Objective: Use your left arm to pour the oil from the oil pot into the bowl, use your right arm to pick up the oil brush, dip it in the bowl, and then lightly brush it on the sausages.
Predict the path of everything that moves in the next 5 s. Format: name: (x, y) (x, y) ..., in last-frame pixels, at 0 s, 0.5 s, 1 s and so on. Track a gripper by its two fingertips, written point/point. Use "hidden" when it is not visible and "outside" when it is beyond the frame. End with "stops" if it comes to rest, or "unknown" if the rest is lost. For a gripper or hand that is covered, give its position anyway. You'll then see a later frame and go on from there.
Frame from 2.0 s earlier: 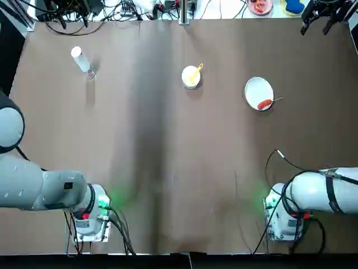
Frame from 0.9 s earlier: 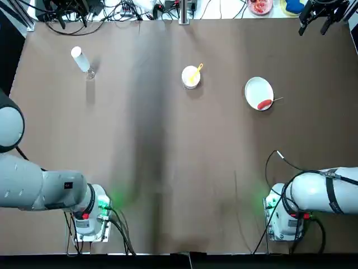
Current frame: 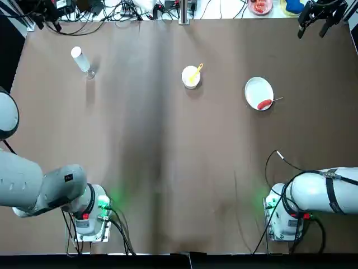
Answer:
left gripper: (41, 29)/(59, 31) (47, 28)/(59, 25) (49, 32)/(55, 24) (51, 38)/(52, 24) (65, 59)/(66, 45) (76, 69)/(73, 52) (76, 71)/(73, 54) (76, 66)/(72, 51) (82, 63)/(79, 48) (87, 64)/(85, 49) (89, 62)/(88, 49)
right gripper: (299, 38)/(321, 37) (300, 39)/(322, 39) (299, 39)/(320, 38) (298, 38)/(319, 36) (297, 29)/(319, 28) (296, 22)/(317, 21) (291, 21)/(313, 20) (295, 20)/(316, 19) (294, 20)/(315, 19) (293, 21)/(314, 20) (290, 22)/(311, 21)

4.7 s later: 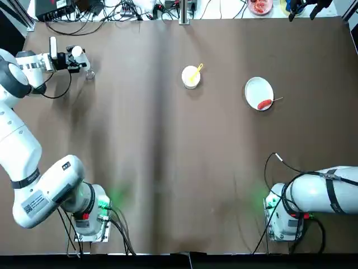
clear oil bottle with white cap: (84, 63) (88, 57) (93, 52) (101, 43) (114, 35) (130, 36) (147, 46) (157, 52) (167, 58) (175, 63) (176, 63)
left gripper: (86, 65)/(84, 51) (92, 59)/(90, 47) (97, 53)/(96, 43) (107, 44)/(106, 34) (121, 35)/(120, 26) (138, 37)/(137, 28) (156, 48)/(155, 38) (165, 56)/(165, 45) (174, 63)/(175, 52) (182, 70)/(183, 58) (182, 70)/(183, 58)
right gripper: (291, 21)/(312, 20) (289, 23)/(310, 21) (288, 24)/(308, 22) (286, 26)/(307, 23) (286, 26)/(306, 24) (285, 28)/(306, 25) (286, 29)/(307, 27) (286, 28)/(307, 25) (286, 26)/(307, 24) (285, 26)/(306, 24) (278, 33)/(298, 30)

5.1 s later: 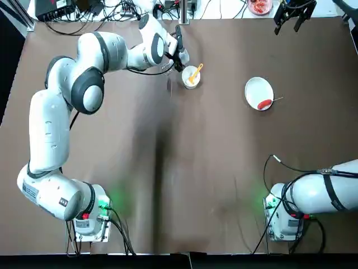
clear oil bottle with white cap: (176, 63) (176, 62) (175, 61) (171, 58) (165, 55) (157, 51) (139, 44) (121, 40) (100, 44) (95, 52) (94, 58)
left gripper: (182, 69)/(183, 58) (182, 69)/(183, 58) (181, 68)/(182, 56) (177, 64)/(178, 53) (172, 59)/(172, 49) (163, 54)/(163, 44) (146, 47)/(145, 38) (126, 43)/(125, 34) (105, 47)/(107, 37) (98, 54)/(101, 44) (96, 59)/(99, 50)
right gripper: (276, 34)/(296, 31) (271, 33)/(289, 30) (264, 36)/(281, 35) (255, 41)/(270, 42) (237, 47)/(250, 50) (220, 50)/(232, 55) (210, 51)/(220, 55) (203, 57)/(211, 59) (200, 62)/(206, 65) (199, 66)/(204, 68) (199, 68)/(202, 70)

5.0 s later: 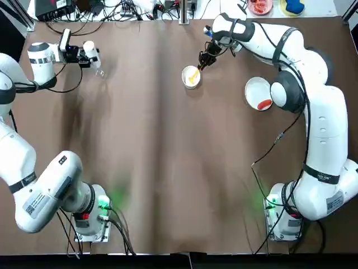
clear oil bottle with white cap: (94, 58) (93, 64) (93, 64) (94, 66) stops
yellow oil brush: (195, 75) (195, 76) (195, 75) (196, 72) (214, 62) (247, 67) (255, 79) (261, 89) (262, 95) (267, 96) (272, 92)
left gripper: (96, 59)/(99, 50) (95, 65)/(97, 55) (95, 66)/(96, 55) (95, 68)/(97, 53) (96, 69)/(97, 52) (95, 70)/(97, 52) (94, 71)/(96, 53) (93, 71)/(93, 53) (87, 70)/(87, 51) (82, 62)/(84, 44) (99, 34)/(101, 16)
right gripper: (199, 68)/(202, 70) (199, 68)/(201, 70) (198, 66)/(201, 67) (199, 62)/(201, 63) (218, 50)/(220, 52) (250, 55)/(252, 56) (257, 67)/(260, 68) (262, 78)/(265, 79) (263, 84)/(266, 85) (268, 83)/(271, 84) (273, 80)/(276, 81)

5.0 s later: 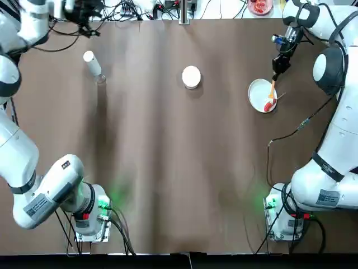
yellow oil brush: (272, 92) (275, 88) (278, 85) (279, 83) (272, 88) (267, 94) (250, 90) (226, 77) (204, 62) (198, 65) (199, 69)
left gripper: (99, 34)/(101, 16) (100, 31)/(106, 21) (100, 28)/(110, 27) (96, 30)/(110, 34) (79, 38)/(99, 38) (71, 38)/(92, 37) (68, 39)/(89, 37) (65, 41)/(86, 38) (63, 40)/(84, 36) (65, 34)/(86, 29) (71, 33)/(92, 28)
right gripper: (273, 80)/(276, 81) (275, 76)/(278, 77) (277, 72)/(280, 73) (277, 71)/(280, 71) (270, 76)/(273, 77) (265, 82)/(267, 83) (249, 79)/(251, 79) (227, 65)/(230, 66) (209, 50)/(211, 52) (204, 55)/(205, 56) (204, 60)/(206, 62)

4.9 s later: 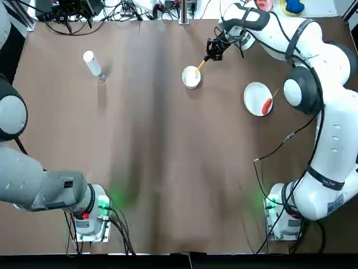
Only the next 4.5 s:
yellow oil brush: (199, 68) (199, 71) (197, 72) (192, 72) stops
left gripper: (71, 33)/(91, 28) (74, 32)/(94, 29) (76, 32)/(96, 30) (77, 33)/(96, 30) stops
right gripper: (204, 60)/(206, 62) (203, 61)/(205, 65) (202, 62)/(206, 66) (209, 57)/(214, 63) (237, 42)/(244, 47) (264, 28)/(278, 34) (278, 25)/(295, 28) (289, 24)/(309, 24) (295, 24)/(316, 22) (295, 25)/(317, 23)

